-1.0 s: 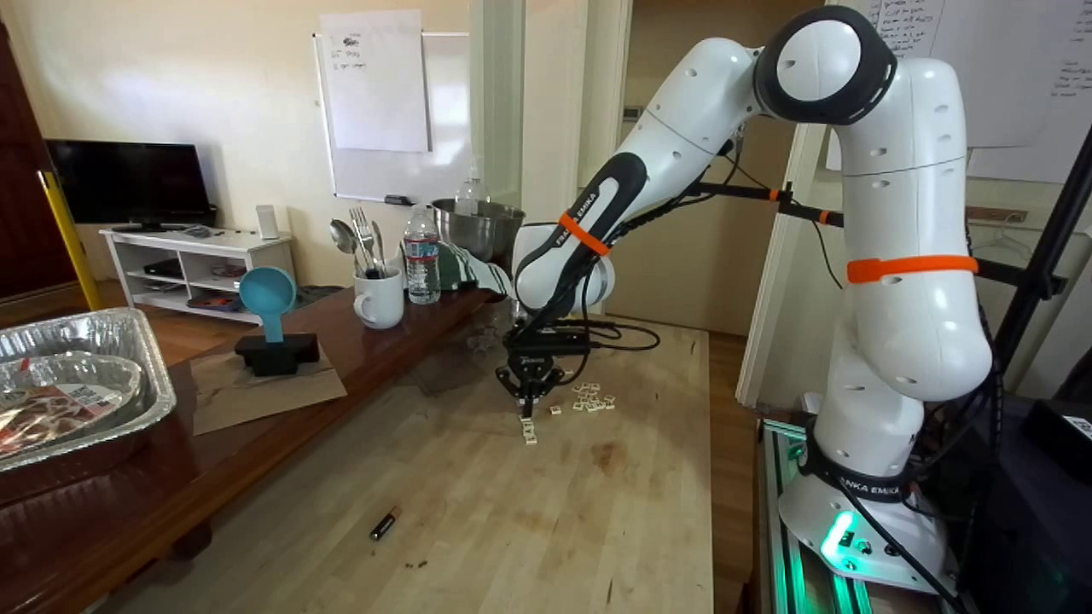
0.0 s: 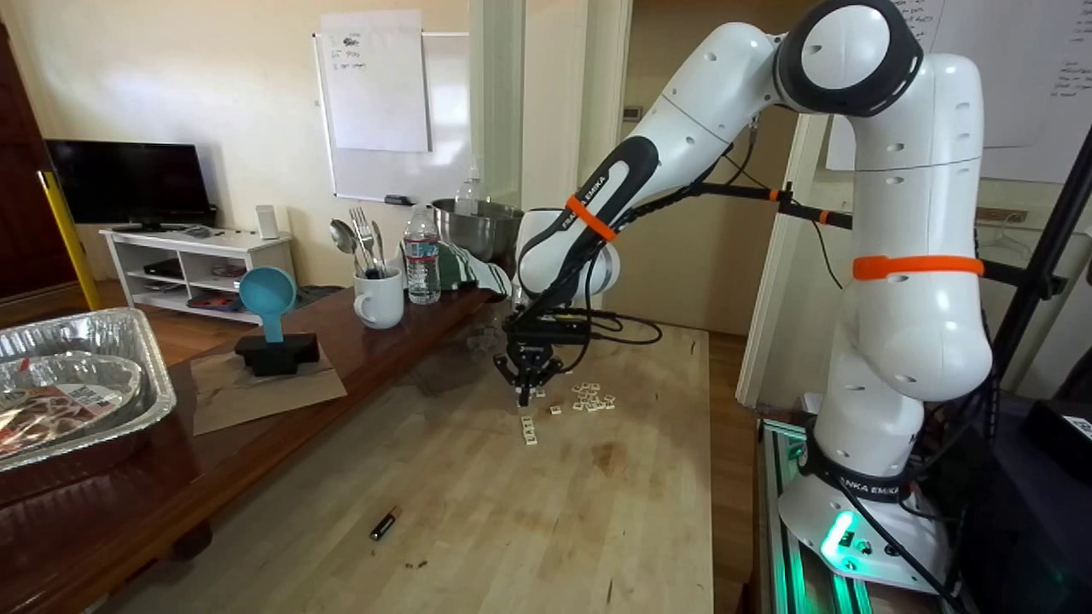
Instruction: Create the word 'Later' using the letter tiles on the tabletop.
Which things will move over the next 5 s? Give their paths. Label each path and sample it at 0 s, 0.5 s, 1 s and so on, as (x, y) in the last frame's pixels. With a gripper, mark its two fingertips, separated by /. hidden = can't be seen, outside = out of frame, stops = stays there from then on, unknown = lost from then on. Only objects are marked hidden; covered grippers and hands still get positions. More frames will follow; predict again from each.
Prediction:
cream letter tile: (555, 409) (555, 409) (555, 409) (555, 409) (554, 409) (551, 409) (547, 409) (540, 410) (534, 412) stops
gripper: (524, 404)/(524, 404) (545, 402)/(545, 402) (556, 395)/(556, 395) (557, 399)/(556, 399) (557, 403)/(556, 403) (550, 404)/(550, 404) (545, 404)/(545, 405) (538, 405)/(538, 405) (532, 407)/(532, 407) stops

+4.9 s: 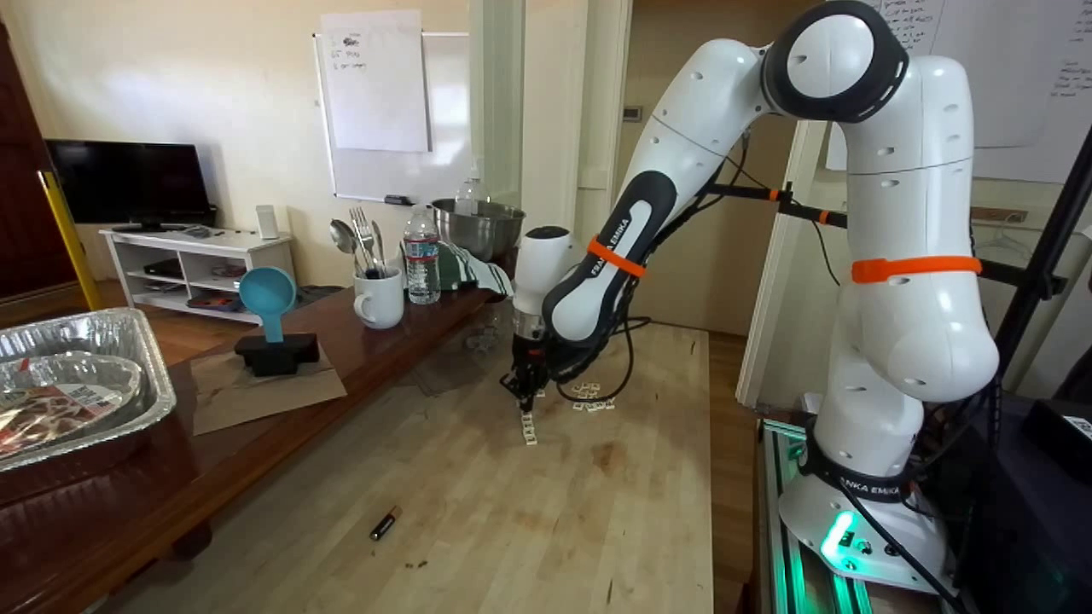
cream letter tile: (520, 403) (520, 403) (520, 403) (520, 403) (524, 401) (528, 398) (532, 396) (540, 391) (548, 387) stops
gripper: (526, 408)/(526, 409) (525, 409)/(525, 409) (522, 399)/(522, 399) (521, 396)/(520, 396) (517, 398)/(516, 398) (519, 399)/(518, 399) (528, 392)/(528, 392) (549, 381)/(549, 381) (543, 367)/(543, 368) (540, 379)/(536, 384) (538, 381)/(531, 404)

